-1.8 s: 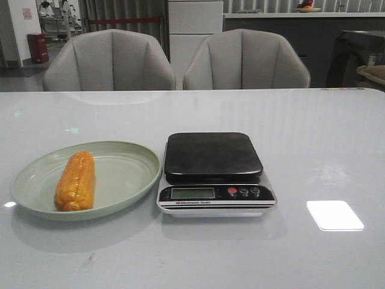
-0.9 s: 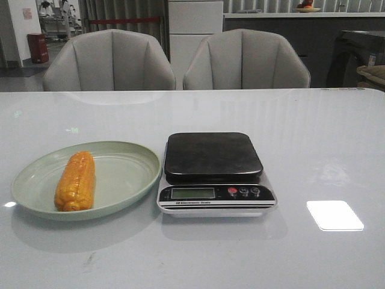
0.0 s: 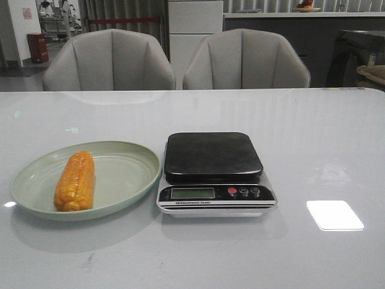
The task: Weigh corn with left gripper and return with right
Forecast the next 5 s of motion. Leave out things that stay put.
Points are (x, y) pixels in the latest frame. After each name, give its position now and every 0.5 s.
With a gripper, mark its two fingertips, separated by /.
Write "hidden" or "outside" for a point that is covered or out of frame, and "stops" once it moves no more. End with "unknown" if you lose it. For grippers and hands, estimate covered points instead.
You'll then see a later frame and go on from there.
orange corn cob: (76, 181) (76, 181) (76, 181) (76, 181) (76, 181) (116, 155) (169, 121) (221, 146) stops
robot's left gripper: outside outside outside (8, 120)/(55, 118) (63, 186)/(105, 186) (92, 196)/(115, 195) (172, 140)/(193, 139) (213, 167)/(250, 167) (173, 99)/(214, 92) (13, 4)/outside outside

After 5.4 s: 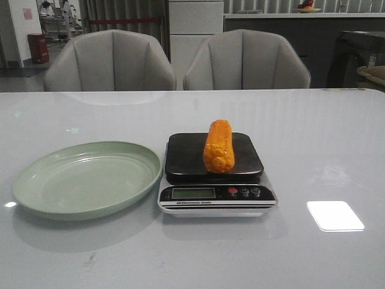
orange corn cob: (219, 146) (219, 146) (219, 146) (219, 146) (219, 146) (219, 146) (220, 146) (187, 120) (108, 156) (90, 171) (89, 176)
robot's right gripper: outside outside outside outside (293, 32)/(349, 43) (206, 94)/(253, 101) (198, 151)/(243, 157) (184, 143)/(218, 148) (66, 174)/(104, 184) (58, 182)/(108, 194) (114, 84)/(164, 94)

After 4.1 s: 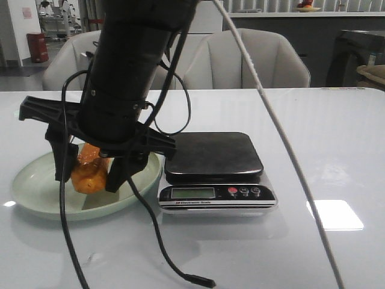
orange corn cob: (91, 167) (90, 172) (89, 177) (87, 181) stops
robot's right gripper: (66, 183)/(105, 193) (59, 178)/(110, 190) (141, 63)/(190, 73) (273, 5)/(332, 16) outside outside outside stops

